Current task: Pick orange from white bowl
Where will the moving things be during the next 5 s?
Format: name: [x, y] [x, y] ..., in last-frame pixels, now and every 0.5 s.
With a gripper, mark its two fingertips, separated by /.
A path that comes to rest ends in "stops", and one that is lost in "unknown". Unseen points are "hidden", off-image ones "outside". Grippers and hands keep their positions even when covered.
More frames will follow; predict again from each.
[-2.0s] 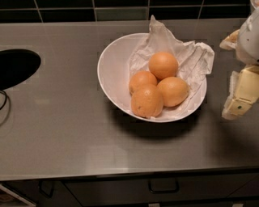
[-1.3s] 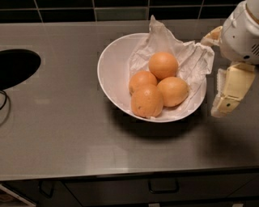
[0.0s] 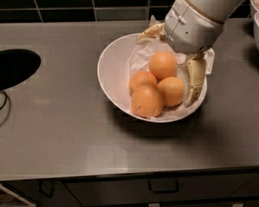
robot gripper: [137, 42]/[187, 106] [136, 41]/[185, 105] [127, 44]/[177, 102] [118, 48]/[169, 100] [119, 51]/[167, 100] [120, 57]/[165, 100] [121, 63]/[164, 102] [122, 67]/[163, 104] [123, 74]/[160, 106] [123, 76]/[160, 106] [124, 77]/[160, 107]

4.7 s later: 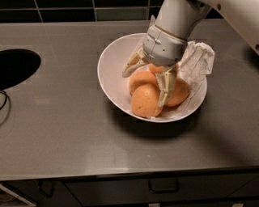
robot gripper: [123, 76]/[160, 106] [124, 78]/[161, 107] [125, 78]/[161, 108] [126, 81]/[162, 110] [126, 86]/[161, 112] [126, 88]/[159, 113] [127, 90]/[159, 114] [128, 92]/[159, 115] [128, 93]/[159, 116] [129, 95]/[159, 116] [130, 96]/[158, 116]

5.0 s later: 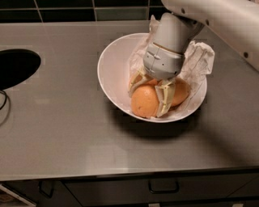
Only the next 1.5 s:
orange: [147, 101] [148, 99] [150, 91] [153, 86]
robot gripper: [130, 96]/[158, 116] [131, 94]/[160, 114] [134, 85]/[163, 107] [137, 78]/[166, 102]

